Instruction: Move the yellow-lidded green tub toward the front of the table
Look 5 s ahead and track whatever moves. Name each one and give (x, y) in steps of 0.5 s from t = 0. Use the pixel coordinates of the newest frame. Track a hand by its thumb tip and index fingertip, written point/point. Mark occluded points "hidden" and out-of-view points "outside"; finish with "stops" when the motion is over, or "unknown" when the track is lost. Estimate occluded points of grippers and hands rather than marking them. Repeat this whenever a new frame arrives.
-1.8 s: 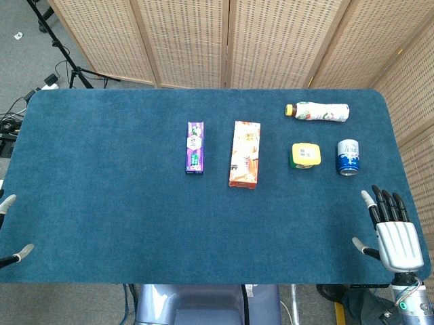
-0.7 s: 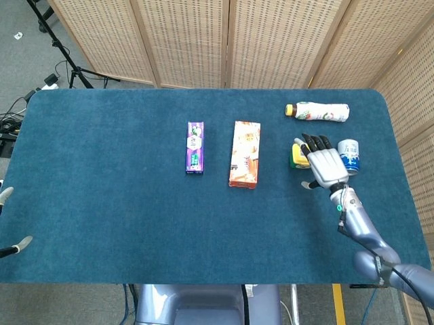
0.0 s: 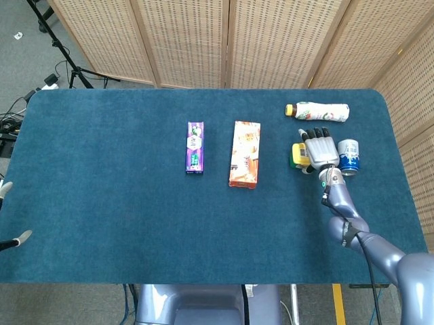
yellow-lidded green tub: (305, 156) (301, 154) (324, 192) (329, 213) (323, 218) (319, 220) (319, 220) (312, 215) (309, 206) (315, 202) (319, 203)
left robot hand: (31, 231)/(12, 183) (34, 230)/(16, 181) (38, 236)/(22, 187) (38, 239)/(22, 189) (37, 240)/(22, 190) (37, 239)/(21, 189) (37, 239)/(22, 189) (39, 239)/(24, 189) (40, 239)/(26, 190) stops
right robot hand: (302, 170)/(299, 130) (296, 166)/(295, 133) (323, 207)/(318, 172) (329, 228)/(324, 195) (326, 235)/(317, 196) (321, 238)/(307, 196) (316, 236)/(302, 201) (309, 228)/(302, 199) (303, 217)/(307, 191) (311, 210)/(316, 183) (323, 210)/(323, 176)

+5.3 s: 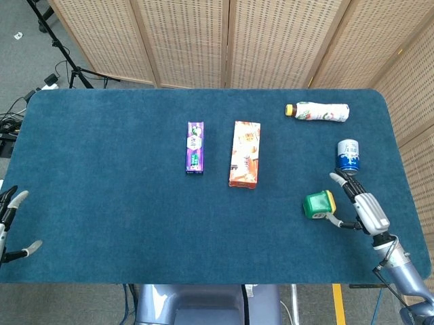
yellow-lidded green tub: (319, 204) (319, 204) (319, 204) (319, 204) (319, 204) (310, 204) (305, 203) (309, 207) (310, 210) (319, 213) (319, 213)
right robot hand: (328, 214)/(330, 174) (323, 229)/(309, 186) (319, 225)/(299, 184) (315, 220)/(299, 188) (313, 217)/(300, 189) (304, 216)/(295, 189) (301, 212)/(301, 187) (308, 215)/(310, 192) (311, 221)/(311, 188) (319, 219)/(319, 183) (333, 220)/(332, 175)

